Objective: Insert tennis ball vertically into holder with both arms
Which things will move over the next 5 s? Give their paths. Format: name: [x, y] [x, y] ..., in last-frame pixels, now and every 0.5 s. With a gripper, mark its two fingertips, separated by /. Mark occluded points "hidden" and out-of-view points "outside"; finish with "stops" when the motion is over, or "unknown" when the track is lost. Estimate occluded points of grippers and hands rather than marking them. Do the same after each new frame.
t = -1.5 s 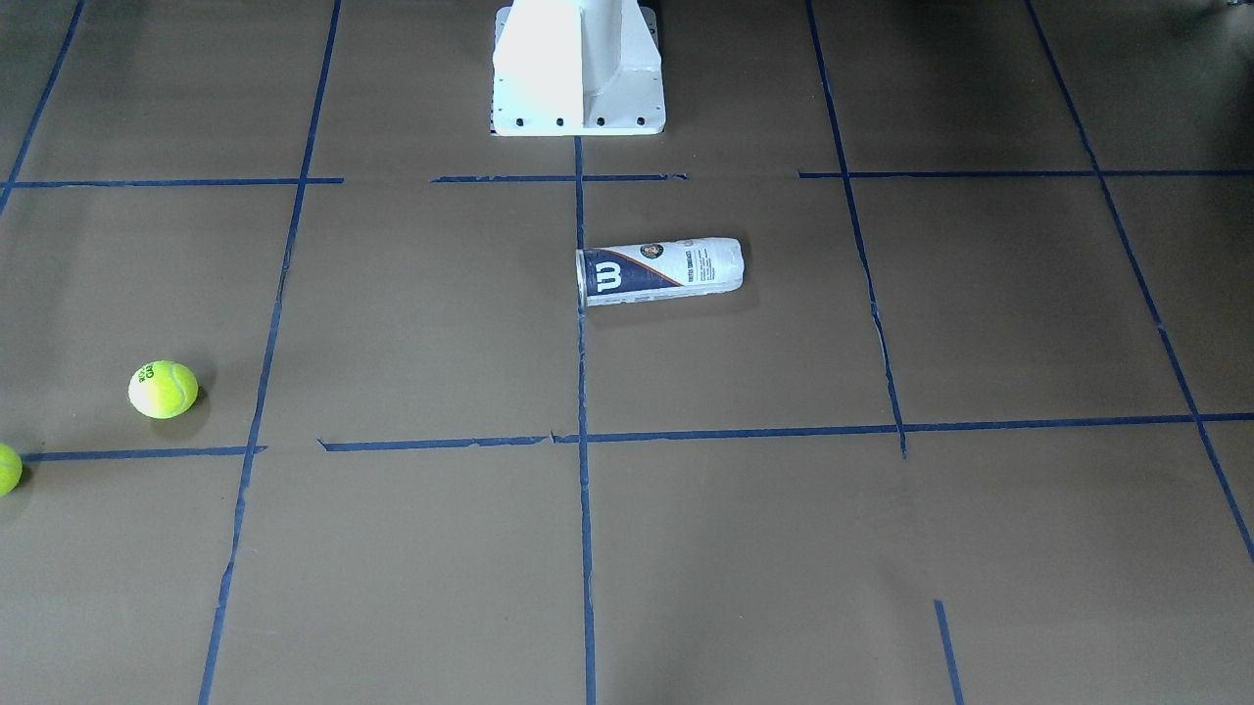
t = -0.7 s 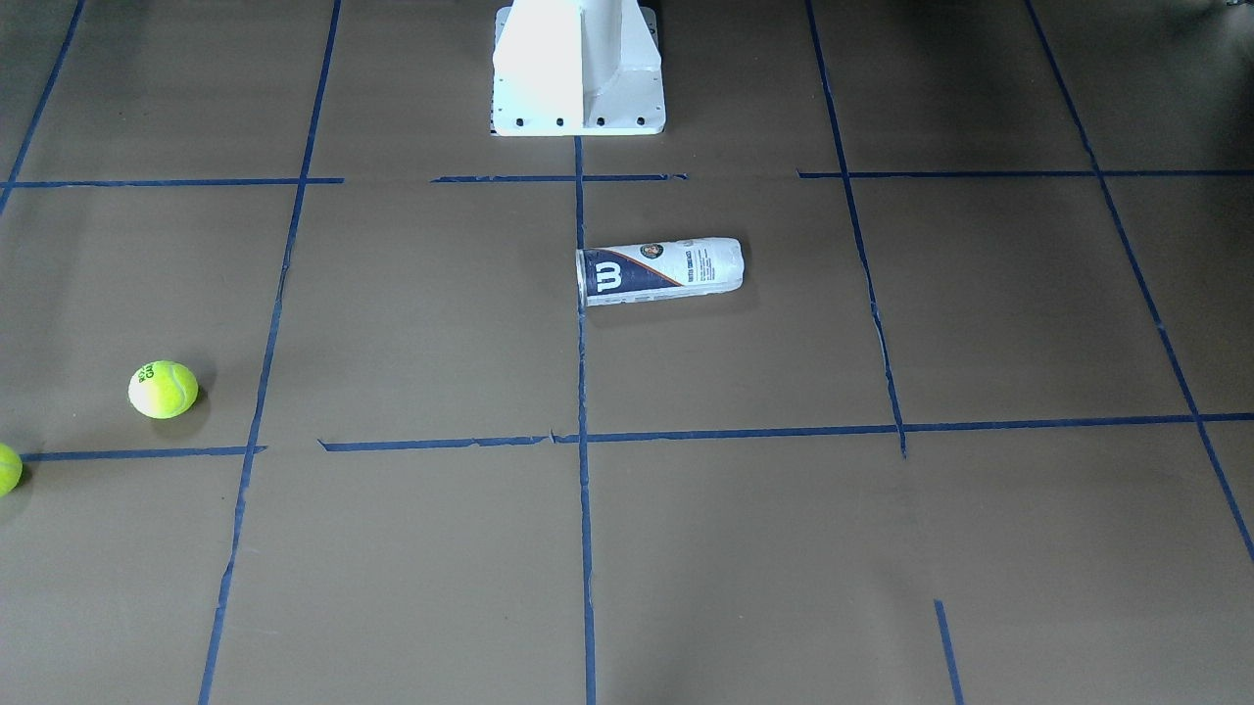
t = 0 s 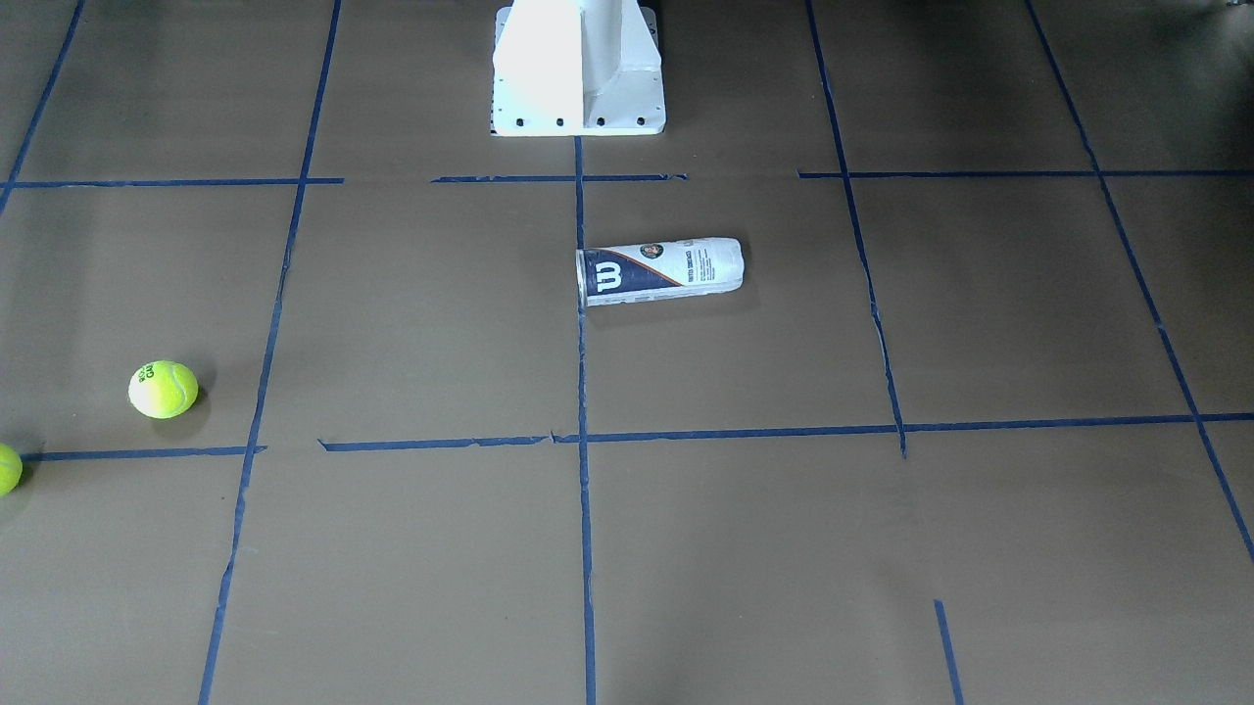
robot's left gripper: outside [1156, 405]/[1075, 345] [861, 388]/[807, 320] [690, 321]/[655, 261] [634, 273]/[614, 220] [614, 275]/[601, 225] [610, 286]/[599, 238] [607, 299]/[596, 251] [605, 308]/[595, 263] [603, 309]/[594, 269] [585, 304]/[572, 260]

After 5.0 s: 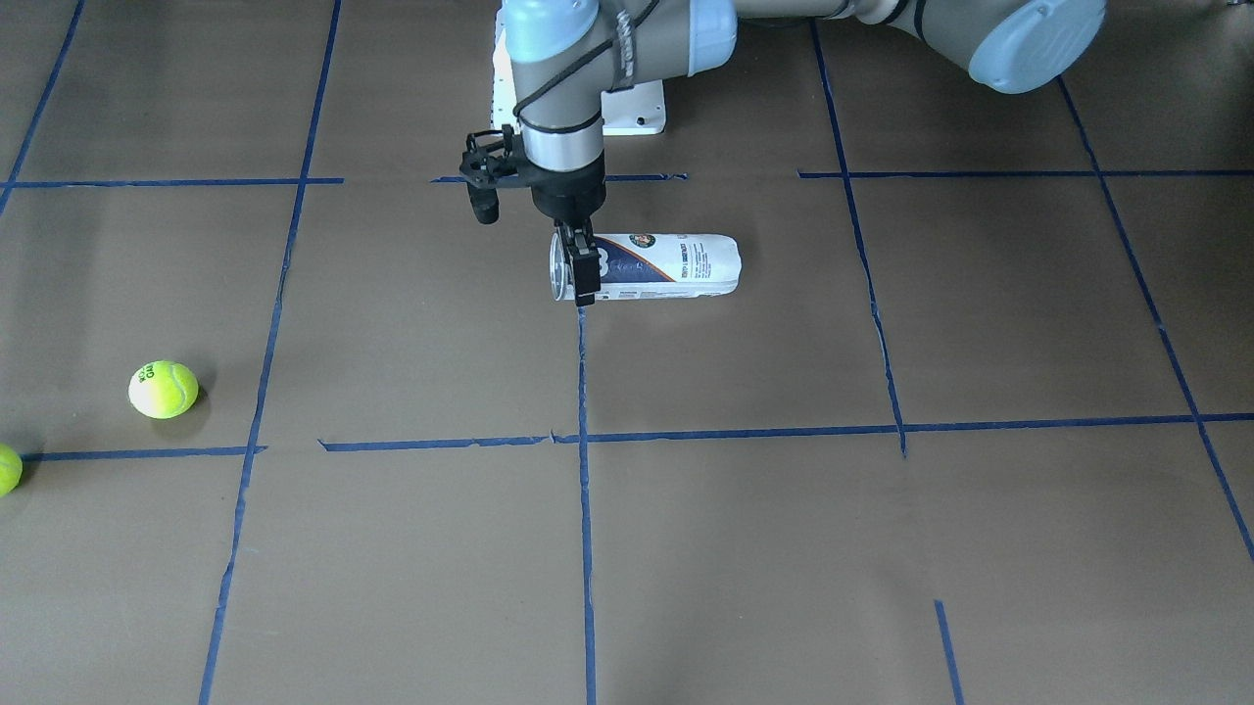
clear Wilson tennis ball can: [645, 266] [600, 250] [555, 233] [561, 253] [568, 274] [574, 290] [581, 299] [586, 303] stops
robot's left gripper: [583, 303]/[570, 259] [541, 277]/[518, 224] [507, 256]/[481, 198] [523, 240]/[500, 179] [540, 274]/[518, 215] [560, 300]/[537, 243] [569, 312]/[545, 255] [579, 320]/[549, 257] [592, 325]/[561, 261] stops
robot's right gripper: outside outside outside outside outside outside outside outside outside [34, 343]/outside [130, 356]/[46, 381]

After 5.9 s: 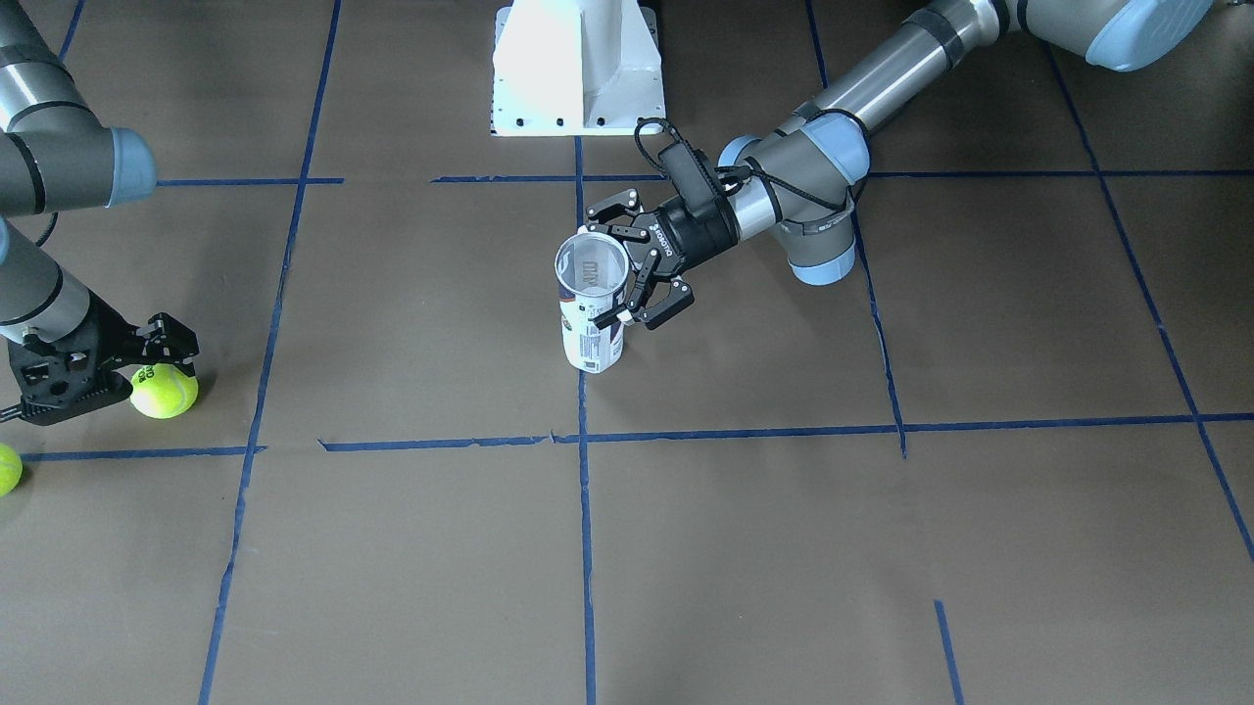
yellow tennis ball: [163, 390] [170, 390] [201, 374] [244, 351] [359, 300] [514, 235] [575, 217] [578, 229] [590, 295] [600, 345] [601, 346]
robot's right gripper: [189, 369]/[112, 393] [202, 367]/[132, 391] [215, 375]/[162, 395] [303, 326]/[243, 343] [463, 246]/[401, 258] [586, 205]/[524, 213] [612, 215]/[551, 220] [611, 225]/[548, 230] [623, 221]/[537, 228] [604, 233]/[516, 242] [459, 303]/[363, 323]

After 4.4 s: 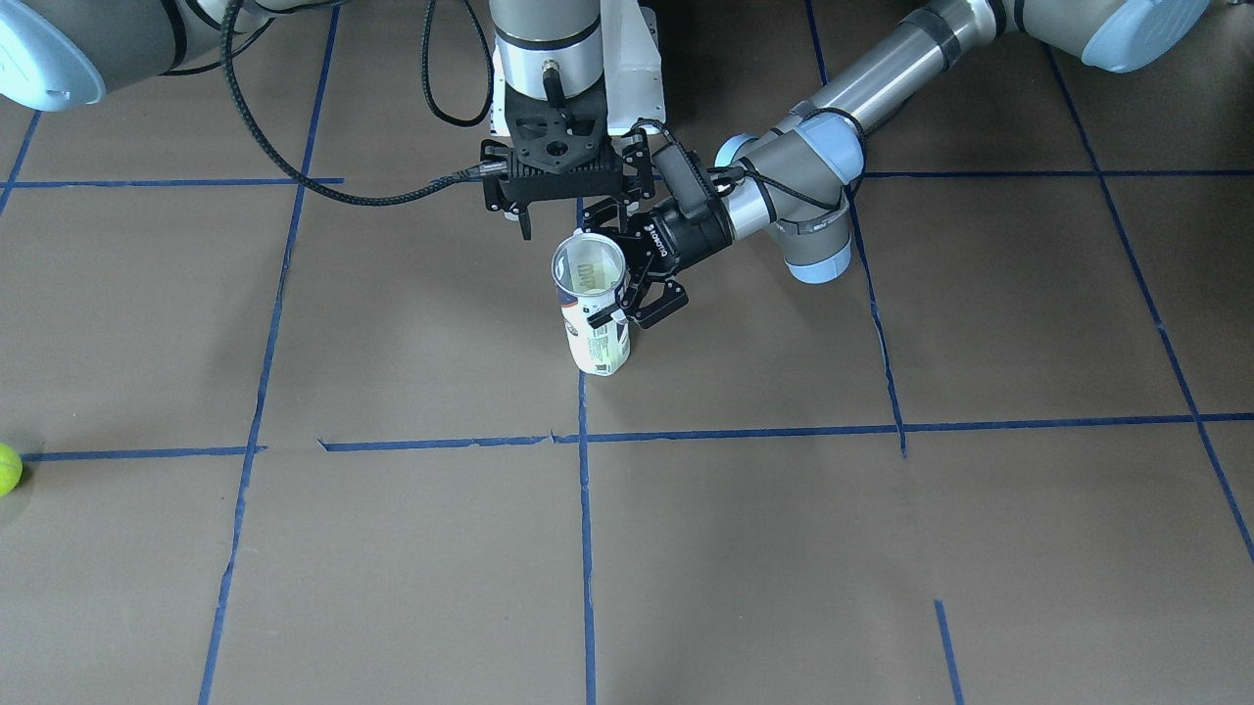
yellow tennis ball: [0, 470] [0, 470] [0, 470] [0, 470] [0, 470] [0, 470] [0, 470] [16, 463] [69, 439] [123, 414] [293, 336]
robot's right gripper: [617, 226]/[530, 233] [511, 280]/[418, 296] [305, 352]/[203, 382] [103, 431]/outside [2, 482]/outside outside [18, 449]/outside [25, 453]/outside [33, 457]/outside [156, 407]/[94, 431] [389, 283]/[323, 297]

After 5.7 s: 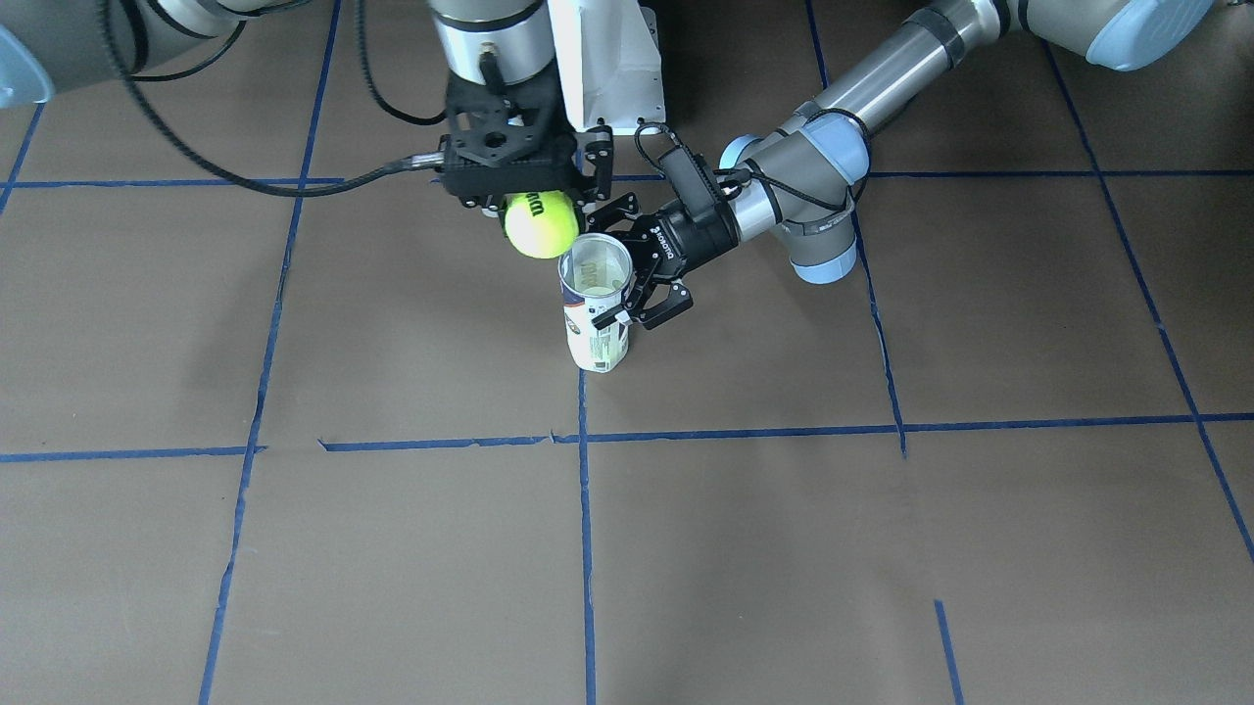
yellow tennis ball: [541, 221] [572, 240] [594, 262] [595, 290] stops
robot's left gripper: [591, 325]/[562, 268] [591, 325]/[562, 268] [591, 325]/[562, 268] [591, 325]/[562, 268] [593, 322]/[560, 259] [596, 301]/[560, 231] [654, 366]/[603, 295] [817, 480]/[743, 409] [982, 527]/[890, 464] [1152, 510]/[1052, 473] outside/[1168, 405]
robot's right gripper: [595, 225]/[531, 227] [616, 222]/[553, 224] [642, 215]/[553, 216] [638, 218]/[549, 220] [558, 256]/[465, 264] [416, 304]/[316, 322] [187, 355]/[81, 387] outside outside outside outside

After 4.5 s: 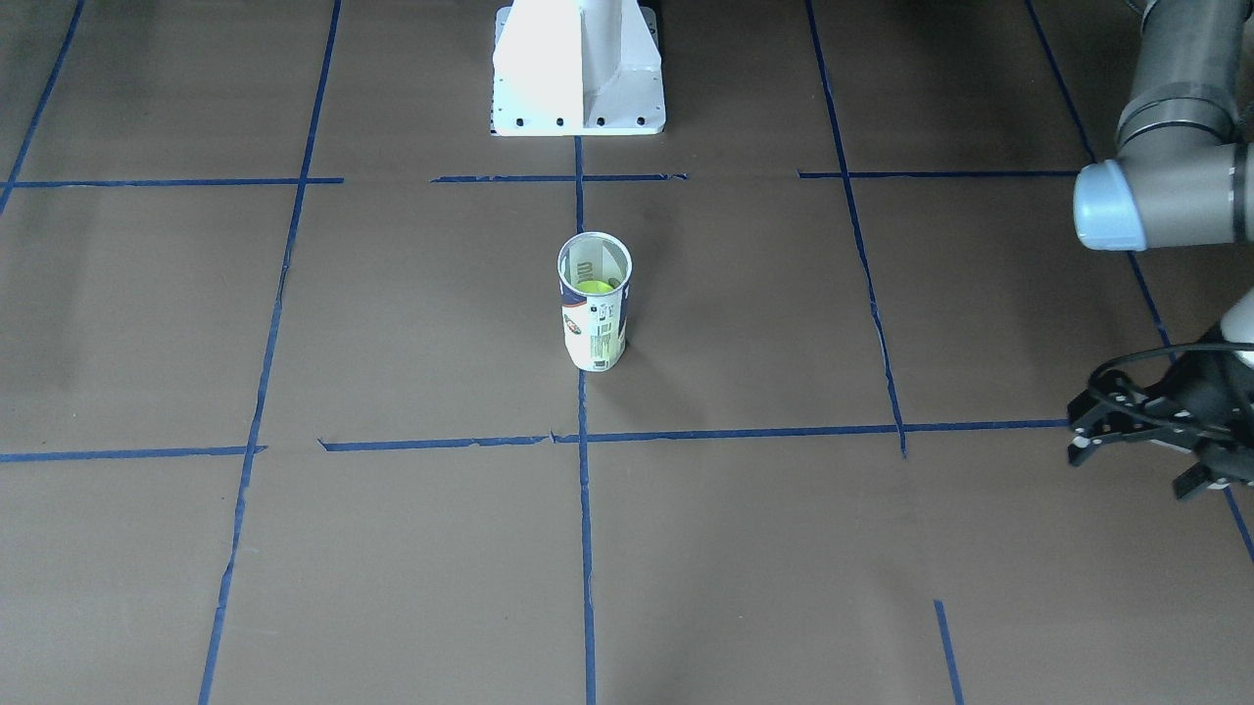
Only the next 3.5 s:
robot's left gripper: [1160, 507]/[1060, 471] outside/[1172, 401] outside outside stops

